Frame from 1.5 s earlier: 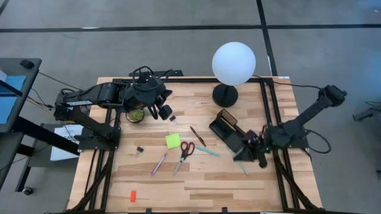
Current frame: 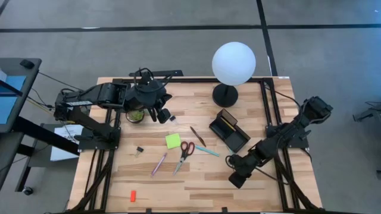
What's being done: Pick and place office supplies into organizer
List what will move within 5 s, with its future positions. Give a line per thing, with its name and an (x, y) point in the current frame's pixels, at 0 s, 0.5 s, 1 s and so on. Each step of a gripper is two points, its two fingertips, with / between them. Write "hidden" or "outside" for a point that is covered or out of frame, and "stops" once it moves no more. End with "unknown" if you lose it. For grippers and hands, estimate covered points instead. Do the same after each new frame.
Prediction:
robot's right gripper: (236, 184)/(237, 183) (234, 191)/(235, 189) (234, 191)/(236, 188) (234, 170)/(236, 168) (238, 168)/(240, 166) (238, 165)/(240, 163) (234, 167)/(237, 165) (231, 169)/(233, 166) (227, 168)/(227, 164) (219, 160)/(219, 156) (217, 162)/(216, 158)

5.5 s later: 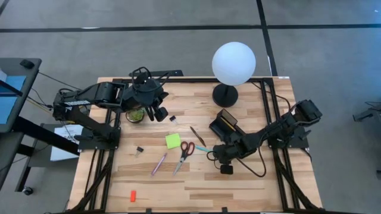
light green pencil: hidden hidden (236, 154) hidden hidden hidden hidden hidden (214, 121) (220, 115) (229, 106)
robot's right gripper: (217, 159)/(217, 156) (220, 160)/(220, 157) (218, 158)/(218, 154) (223, 158)/(223, 154) (222, 158)/(222, 154) (221, 158)/(221, 154) (221, 158)/(221, 155) (219, 156)/(219, 156) (209, 132)/(209, 132) (227, 99)/(227, 99) (236, 93)/(236, 93)

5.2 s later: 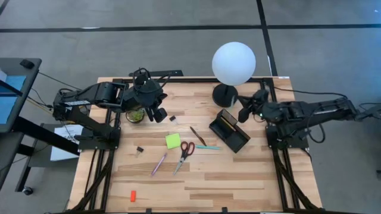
light green pencil: (232, 102) (225, 114) stops
robot's left gripper: (166, 96)/(166, 96) (166, 95)/(166, 95) (171, 116)/(171, 116) (151, 120)/(151, 120) (175, 132)/(175, 132) (188, 140)/(188, 144) (182, 129)/(181, 133) (172, 122)/(172, 126) stops
robot's right gripper: (237, 97)/(237, 97) (229, 106)/(229, 106) (220, 114)/(220, 114) (234, 123)/(234, 123) (235, 117)/(235, 117) (219, 129)/(219, 129) (209, 140)/(209, 140) (209, 143)/(209, 143) (210, 151)/(210, 151) (212, 145)/(212, 145) (213, 147)/(213, 147)

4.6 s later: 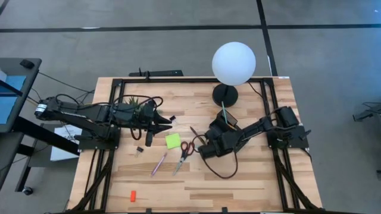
teal pen: hidden hidden (205, 160) (205, 160) (205, 160) (205, 160) (205, 160) (207, 161) (213, 166) stops
robot's left gripper: (172, 123)/(172, 126) (172, 123)/(172, 126) (171, 125)/(171, 129) (184, 146)/(183, 150) (204, 154)/(203, 158) (197, 148)/(195, 150) (199, 146)/(197, 149) (201, 147)/(199, 149) (200, 147)/(199, 150) (204, 143)/(203, 146) (195, 126)/(194, 128)
robot's right gripper: (212, 146)/(212, 146) (213, 147)/(213, 147) (215, 170)/(215, 170) (211, 154)/(211, 154) (216, 146)/(216, 146) (218, 149)/(218, 149) stops

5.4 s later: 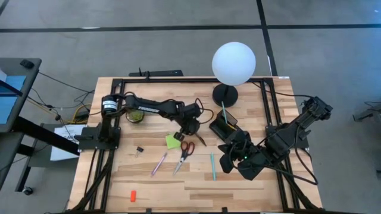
brown pen: (198, 136) (199, 136) (199, 133) (220, 119) (223, 116) (222, 116) (225, 119) (227, 122) stops
robot's left gripper: (195, 130)/(193, 133) (195, 132)/(193, 134) (191, 131)/(191, 131) (217, 107)/(217, 107) (217, 103)/(216, 104) (217, 105)/(217, 105) (221, 106)/(221, 106) (226, 111)/(224, 112) (229, 117)/(227, 117) stops
robot's right gripper: (219, 146)/(219, 146) (219, 147)/(219, 147) (219, 142)/(219, 142) (235, 125)/(235, 125) (240, 129)/(240, 129) stops

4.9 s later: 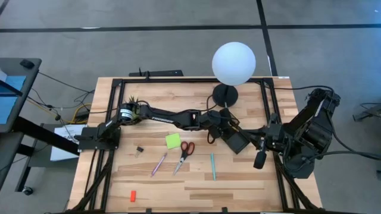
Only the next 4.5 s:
brown pen: (229, 122) (229, 120) (220, 118) (165, 110) (156, 108) (178, 119) (192, 126) stops
robot's left gripper: (228, 117)/(226, 118) (230, 116)/(227, 117) (224, 99)/(223, 101) (179, 73)/(181, 77) (161, 110)/(163, 114) (181, 130)/(182, 133) (182, 140)/(183, 144) (187, 141)/(187, 144) (188, 141)/(189, 144) (185, 141)/(185, 144)
robot's right gripper: (240, 131)/(240, 131) (240, 131)/(240, 131) (239, 132)/(239, 132) (236, 124)/(236, 124) (231, 114)/(231, 114) (225, 122)/(225, 122) (220, 136)/(220, 136) stops

